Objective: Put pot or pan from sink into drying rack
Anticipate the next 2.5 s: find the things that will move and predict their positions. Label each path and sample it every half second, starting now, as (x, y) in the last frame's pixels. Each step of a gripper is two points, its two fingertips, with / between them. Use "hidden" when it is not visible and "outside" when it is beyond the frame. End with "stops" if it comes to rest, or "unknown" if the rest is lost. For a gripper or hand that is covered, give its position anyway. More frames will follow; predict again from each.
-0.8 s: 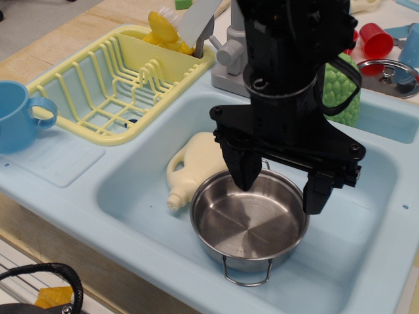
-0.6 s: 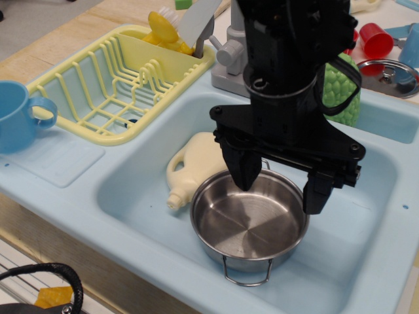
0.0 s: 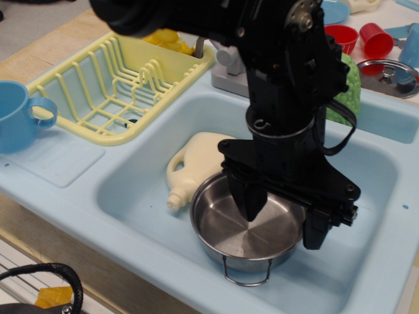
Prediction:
stainless steel pot: (249, 220) (247, 220) (234, 216) (234, 206) (240, 181) (212, 134)
cream detergent bottle: (200, 166) (199, 165) (193, 158) (206, 154) (209, 164) (209, 164)
black robot gripper: (250, 220)/(312, 248) (259, 231)/(312, 255) (262, 244)/(290, 257) (271, 233)/(286, 242) (285, 207)/(301, 217) (253, 156)/(266, 164)

